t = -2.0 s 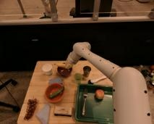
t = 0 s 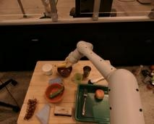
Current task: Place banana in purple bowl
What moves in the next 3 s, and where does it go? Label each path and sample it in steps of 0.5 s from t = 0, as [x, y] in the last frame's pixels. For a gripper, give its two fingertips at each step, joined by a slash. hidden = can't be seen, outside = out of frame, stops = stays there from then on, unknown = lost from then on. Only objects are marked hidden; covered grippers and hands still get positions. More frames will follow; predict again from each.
robot's right gripper: [63, 65]/[63, 65] [61, 65]/[61, 64] [60, 65]/[60, 65] [61, 66]/[61, 65] [62, 67]/[62, 66] [64, 70]/[61, 62] [67, 72]/[61, 60]

